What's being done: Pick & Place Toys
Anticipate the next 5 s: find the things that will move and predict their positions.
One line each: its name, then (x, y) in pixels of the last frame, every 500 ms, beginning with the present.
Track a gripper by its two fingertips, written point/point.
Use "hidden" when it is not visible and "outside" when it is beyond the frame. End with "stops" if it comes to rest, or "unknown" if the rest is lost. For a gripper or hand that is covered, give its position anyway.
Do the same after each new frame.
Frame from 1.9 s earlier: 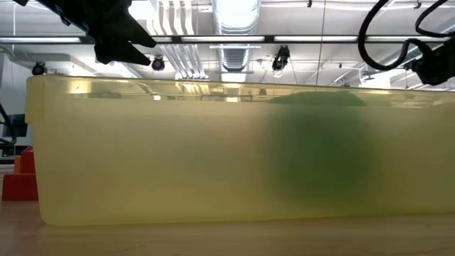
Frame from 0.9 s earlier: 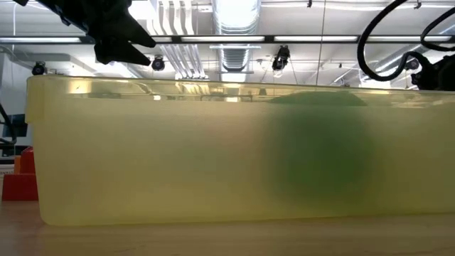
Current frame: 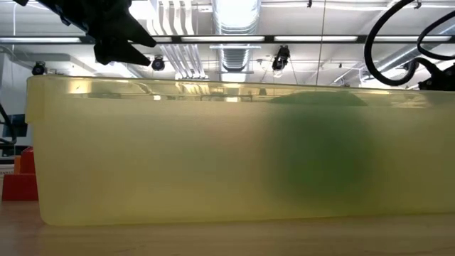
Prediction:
robot's right gripper: outside outside outside (363, 70)/(367, 72) (328, 106)/(332, 106) (335, 141)/(338, 141) (333, 148)/(336, 148) (334, 154)/(337, 154) (333, 154)/(337, 154) (330, 145)/(341, 147) (316, 100)/(325, 107)

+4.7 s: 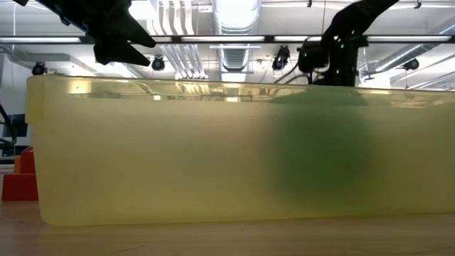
red foam die: hidden hidden hidden hidden hidden hidden hidden hidden (10, 102) (52, 19) (155, 22)
robot's left gripper: (150, 63)/(154, 46) (152, 60)/(159, 37) (130, 41)/outside outside outside outside outside outside outside outside outside
robot's right gripper: (330, 129)/(341, 132) (299, 78)/(305, 89) (277, 53)/(277, 72) (276, 52)/(276, 73) (279, 50)/(277, 71) (279, 50)/(276, 70) (278, 48)/(275, 68) stops

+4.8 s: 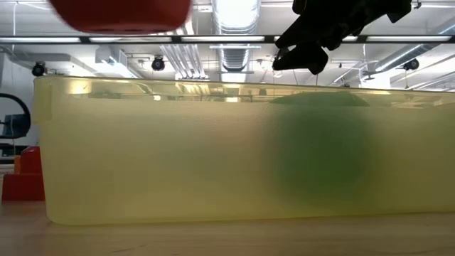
green foam die: (323, 148) (323, 148) (323, 148) (323, 148) (327, 148) (336, 148) (360, 147) stops
red foam die: (121, 7) (206, 46) (198, 85) (212, 92) (218, 102) (227, 112) (242, 123) (255, 142) stops
robot's left gripper: outside (183, 40)/(192, 26) (179, 73)/(188, 60) (190, 75)/(198, 63) (192, 79)/(200, 67) (198, 102)/(207, 91) (210, 104)/(220, 92) (198, 116)/(230, 74) (181, 96)/(209, 52) (67, 94)/(95, 74) (50, 136)/(82, 130)

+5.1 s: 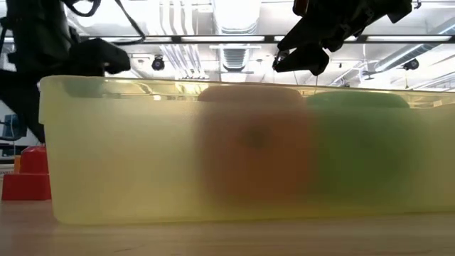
robot's left gripper: (47, 143)/(81, 136) (41, 157)/(81, 147) (30, 144)/(70, 137) outside outside outside outside outside outside outside outside
robot's right gripper: (279, 49)/(276, 69) (278, 49)/(276, 69) (278, 48)/(275, 68) (278, 48)/(275, 68) (278, 48)/(275, 68) (278, 49)/(275, 69) (278, 49)/(275, 69) (278, 49)/(275, 69) (278, 50)/(276, 69) (278, 50)/(276, 69) (271, 36)/(269, 59)

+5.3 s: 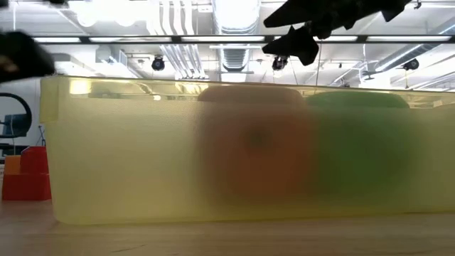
robot's left gripper: outside (87, 6)/outside (175, 11)/(180, 1) outside outside outside outside outside outside outside outside
robot's right gripper: (264, 27)/(263, 50) (247, 22)/(246, 44) outside/(248, 4) outside outside outside outside outside outside outside outside

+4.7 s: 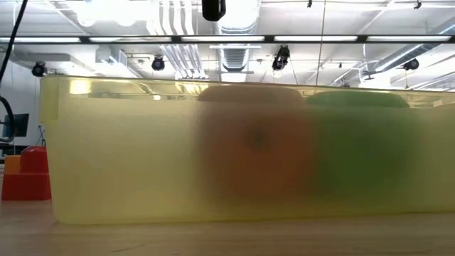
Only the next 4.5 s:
robot's left gripper: outside outside outside outside (167, 19)/outside (129, 39)/outside (118, 32)/outside stops
robot's right gripper: outside outside outside outside outside (301, 52)/(308, 57) (316, 108)/(324, 108) (336, 141)/(345, 141) (335, 152)/(344, 152) (333, 153)/(343, 154)

